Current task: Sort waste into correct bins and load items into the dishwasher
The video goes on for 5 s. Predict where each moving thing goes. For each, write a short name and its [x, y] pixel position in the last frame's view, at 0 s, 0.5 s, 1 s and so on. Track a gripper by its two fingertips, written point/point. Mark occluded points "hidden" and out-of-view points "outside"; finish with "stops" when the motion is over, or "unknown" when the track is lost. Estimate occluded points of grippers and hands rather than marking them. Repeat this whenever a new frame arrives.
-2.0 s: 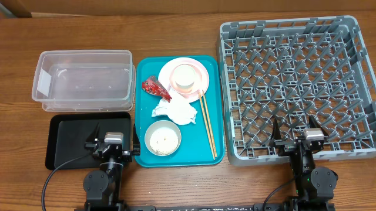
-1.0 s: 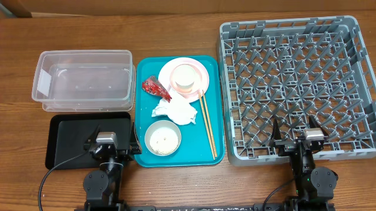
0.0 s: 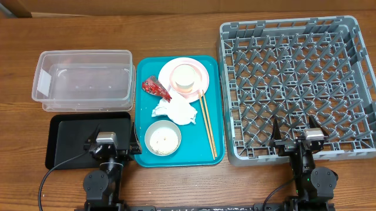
robot's left gripper: [101, 125]/[132, 123] [101, 125]/[132, 123] [101, 125]/[132, 123] [101, 125]/[132, 123] [101, 125]/[132, 123] [101, 125]/[132, 123] [97, 120]/[130, 122] [113, 132]/[145, 127] [144, 107]/[144, 107] [143, 89]/[154, 83] [147, 90]/[157, 80]

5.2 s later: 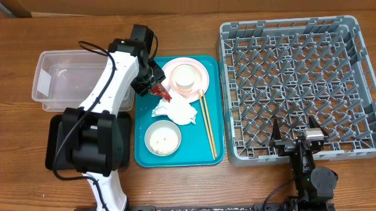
red wrapper: [156, 88] [156, 88] [156, 89] [156, 91] [156, 92] [154, 88] [132, 71] [95, 76] [98, 86] stops
robot's left gripper: [148, 91]/[159, 82] [149, 95]/[160, 86] [151, 95]/[162, 87] [154, 94]/[159, 89] [158, 92]/[158, 92] [159, 87]/[159, 87] [127, 61]/[127, 61] [95, 72]/[95, 72] [95, 83]/[96, 81] [100, 84]/[106, 78] [131, 84]/[131, 84]

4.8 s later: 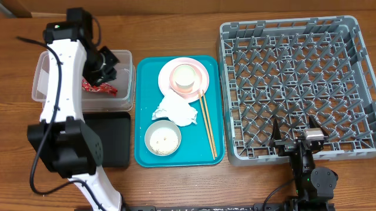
crumpled white napkin: [176, 110] [176, 110] [176, 110] [176, 110] [176, 110] [176, 110] [176, 110] [176, 110] [177, 114] [163, 93] [131, 84]
small white cup: [184, 77] [184, 77] hidden hidden hidden [184, 77] [184, 77] [181, 80] [180, 82] [186, 72] [187, 70]
robot's left gripper: [116, 78]/[116, 78] [152, 93]/[161, 90] [173, 105]/[190, 104] [183, 109]/[197, 106] [183, 114]/[194, 111] [183, 116]/[194, 113] [183, 115]/[191, 113] [182, 116]/[190, 114] [185, 119]/[185, 119] [168, 96]/[168, 96] [124, 86]/[124, 86]

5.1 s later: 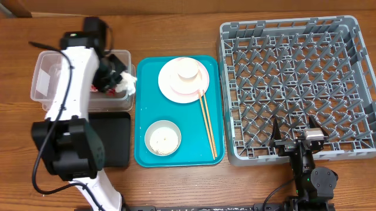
red wrapper: [98, 88] [87, 92] [85, 91] [83, 92] [83, 92] [83, 92] hidden hidden [83, 92] stops
crumpled white napkin: [123, 83] [88, 79] [98, 75] [105, 80] [112, 84] [110, 81] stops
robot's left gripper: [116, 84]/[116, 84] [91, 80]/[91, 80] [100, 74]/[100, 74] [105, 77]/[107, 75] [102, 80]/[109, 74] [122, 85]/[122, 85] [143, 107]/[143, 107] [177, 127]/[178, 127] [184, 133]/[185, 133] [179, 128]/[188, 129] [178, 138]/[184, 138]

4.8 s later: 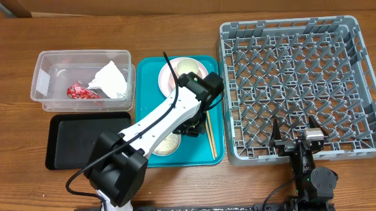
light grey bowl: [163, 138] [163, 138] [163, 138] [162, 139] [157, 136] [137, 131] [117, 126] [100, 122] [94, 122] [87, 120] [85, 118]
white rice: [163, 141] [163, 141] [163, 141] [163, 143] [158, 140] [136, 135] [115, 131] [99, 131] [96, 139] [92, 145] [92, 145]
robot's left gripper: [179, 134]/[186, 135] [177, 141]/[183, 142] [177, 144]/[181, 144] [179, 145]/[179, 145] [178, 137]/[178, 137] [147, 126]/[148, 126] [122, 115]/[122, 115] [103, 114]/[103, 114] [96, 117]/[96, 117] [85, 115]/[85, 115] [83, 112]/[83, 112]

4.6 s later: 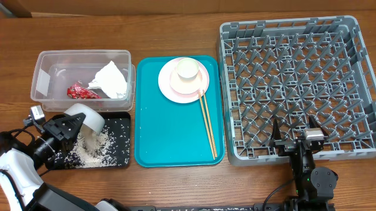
light grey bowl: [85, 120] [84, 117] [84, 115] [85, 114] [86, 115] [110, 120] [142, 118] [157, 130] stops
robot's left gripper: [84, 115]/[84, 115] [81, 111]/[81, 111] [80, 110]/[80, 110] [81, 109]/[81, 109] [83, 112]/[83, 112] [107, 113]/[107, 113] [151, 113]/[151, 113] [173, 130]/[173, 130] [168, 130]/[171, 130] [163, 119]/[173, 118] [91, 87]/[122, 72]

